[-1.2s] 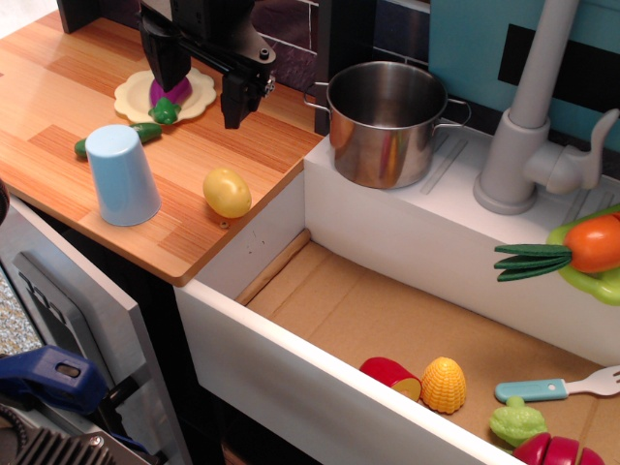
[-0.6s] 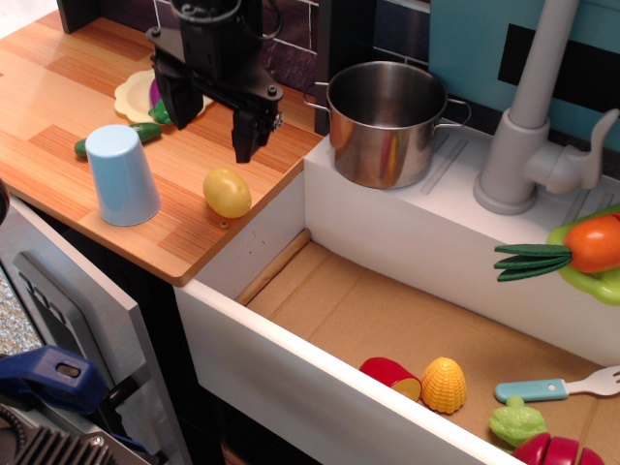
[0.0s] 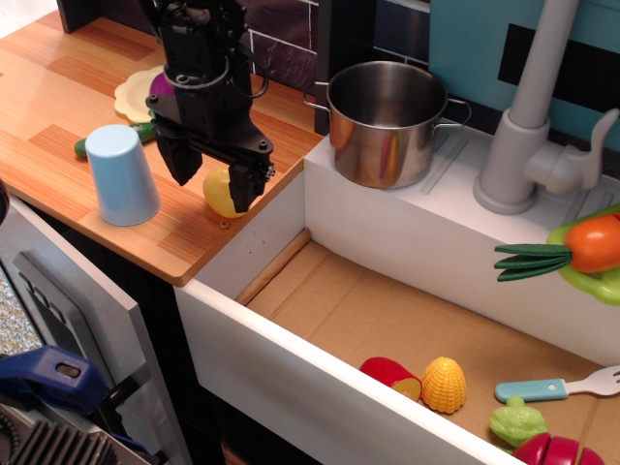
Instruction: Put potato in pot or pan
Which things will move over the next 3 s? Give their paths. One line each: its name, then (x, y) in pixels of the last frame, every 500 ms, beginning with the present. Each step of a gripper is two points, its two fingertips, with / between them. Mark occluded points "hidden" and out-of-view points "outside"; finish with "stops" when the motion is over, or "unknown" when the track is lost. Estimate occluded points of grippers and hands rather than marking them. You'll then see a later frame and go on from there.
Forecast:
yellow potato: (227, 193) (228, 194) (230, 196) (227, 175) (241, 127) (295, 64) (356, 35)
black robot gripper: (182, 185)/(240, 213) (191, 195)/(248, 221) (205, 201)/(256, 224) (208, 181)/(254, 202) (222, 131)/(268, 155) (276, 68)/(323, 95) (336, 41)/(382, 69)

